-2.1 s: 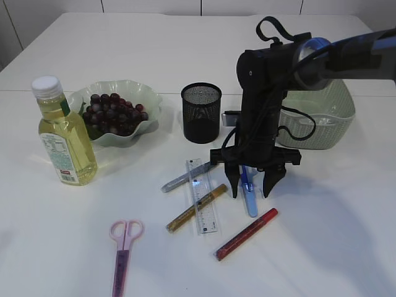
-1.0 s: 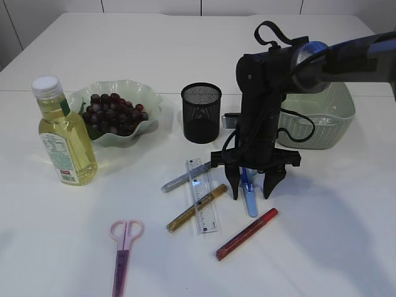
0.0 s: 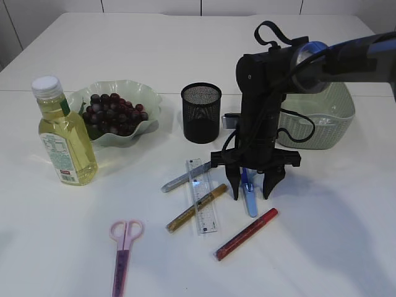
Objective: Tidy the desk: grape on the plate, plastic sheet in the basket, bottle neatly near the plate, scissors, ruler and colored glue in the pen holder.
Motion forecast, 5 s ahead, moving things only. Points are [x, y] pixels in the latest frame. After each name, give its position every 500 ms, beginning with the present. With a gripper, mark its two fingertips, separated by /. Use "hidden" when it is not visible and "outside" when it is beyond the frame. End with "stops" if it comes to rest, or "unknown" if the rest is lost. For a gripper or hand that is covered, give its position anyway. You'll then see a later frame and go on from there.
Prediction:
blue scissors: [248, 187] [249, 187] [249, 187] [242, 173] [238, 172] [244, 165] [247, 146] [240, 106] [219, 60] [195, 33] [186, 41]
robot's right gripper: [236, 197]/[263, 197] [243, 197]/[256, 197] [245, 197]/[254, 197] [237, 179]/[246, 178] [233, 180]/[243, 179] [236, 168]/[246, 168] [246, 155]/[256, 153] [245, 121]/[254, 118] [218, 75]/[228, 72] [191, 35]/[200, 33] [184, 55]/[192, 52]

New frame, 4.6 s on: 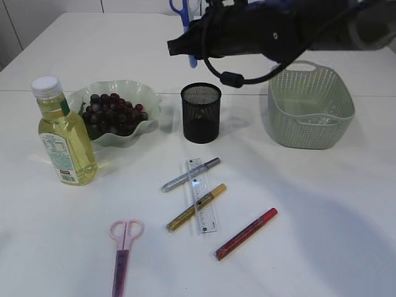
blue scissors: [189, 28] [189, 45] [191, 54] [191, 63] [194, 69] [195, 68] [198, 86] [200, 106] [202, 117] stops
robot's right gripper: [185, 41]/[194, 38] [187, 59]/[195, 56] [189, 68]/[197, 65] [189, 74]/[197, 71] [190, 76]/[197, 73] [191, 76]/[199, 73] [191, 79]/[201, 75] [191, 83]/[205, 77] [209, 53]/[225, 49] [256, 56]/[277, 53] [272, 104]/[296, 104]

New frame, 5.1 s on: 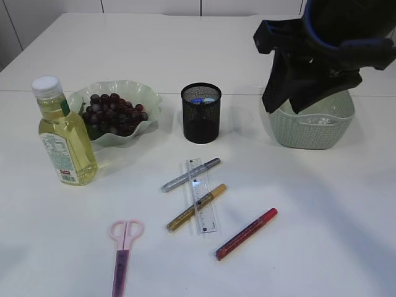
robot's left gripper: outside outside outside/[27, 214] [64, 232]/[95, 233] [93, 230]/[121, 229] [101, 226]/[128, 223] [101, 237]/[131, 233] [102, 250]/[133, 247] [110, 256]/[140, 253] [113, 257]/[142, 252] [110, 268]/[139, 264]
robot's right gripper: [267, 104]/[292, 105] [260, 104]/[285, 106] [267, 104]/[291, 104] [274, 105]/[298, 103] [289, 106]/[313, 102] [292, 105]/[315, 101] [288, 106]/[311, 102] [295, 93]/[319, 89] [295, 90]/[319, 87] stops

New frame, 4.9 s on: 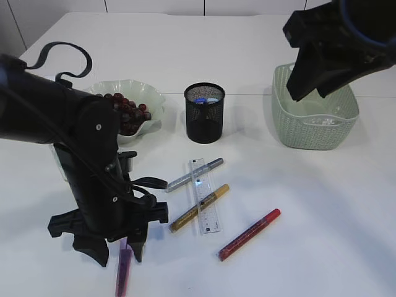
robot's left gripper: [110, 264]/[140, 261] [109, 272]/[137, 269] [111, 272]/[138, 269] [114, 271]/[140, 268] [115, 270]/[140, 267] [116, 270]/[141, 267] [116, 272]/[140, 269] [118, 271]/[140, 268] [122, 268]/[139, 266] [123, 265]/[137, 264] [126, 261]/[138, 260]

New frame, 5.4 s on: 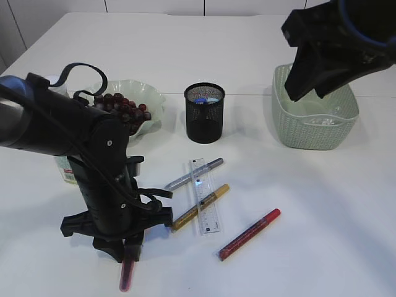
pink scissors: [130, 251] [125, 253] [118, 261] [115, 265] [114, 261] [115, 249] [128, 210] [149, 166] [170, 124] [184, 87] [196, 54]
robot's left gripper: [127, 261]/[138, 260] [119, 263]/[130, 264] [108, 272]/[118, 275] [105, 282]/[115, 285] [104, 279]/[115, 282] [102, 266]/[113, 269] [121, 219]/[131, 221] [145, 178]/[155, 181] [169, 137]/[178, 139] [194, 97]/[202, 99] [198, 61]/[206, 62]
robot's right gripper: [291, 91]/[315, 88] [291, 91]/[315, 88] [291, 91]/[315, 88] [291, 91]/[315, 88] [291, 91]/[315, 88] [291, 91]/[315, 88] [294, 90]/[319, 87] [316, 97]/[340, 92] [336, 99]/[360, 95] [338, 111]/[362, 107] [345, 112]/[367, 108]

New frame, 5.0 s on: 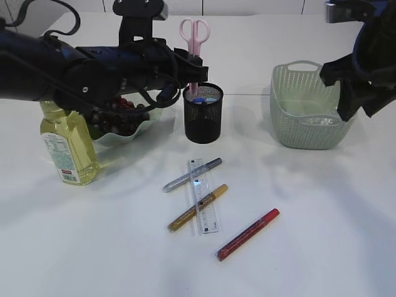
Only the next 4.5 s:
pink scissors: [194, 54] [210, 43] [204, 57] [203, 65] [204, 80] [204, 95] [205, 111] [205, 115] stops
robot's left gripper: [197, 64]/[205, 65] [214, 53]/[222, 53] [208, 63]/[215, 64] [207, 72]/[214, 73] [207, 70]/[215, 71] [207, 70]/[216, 71] [200, 61]/[211, 62] [175, 46]/[187, 46] [141, 13]/[156, 12] [93, 5]/[122, 4]
robot's right gripper: [345, 113]/[368, 109] [341, 107]/[364, 103] [342, 107]/[364, 103] [342, 107]/[364, 103] [342, 107]/[364, 103] [342, 107]/[365, 103] [340, 107]/[364, 102] [328, 108]/[351, 106] [295, 114]/[318, 113] [261, 119]/[292, 120]

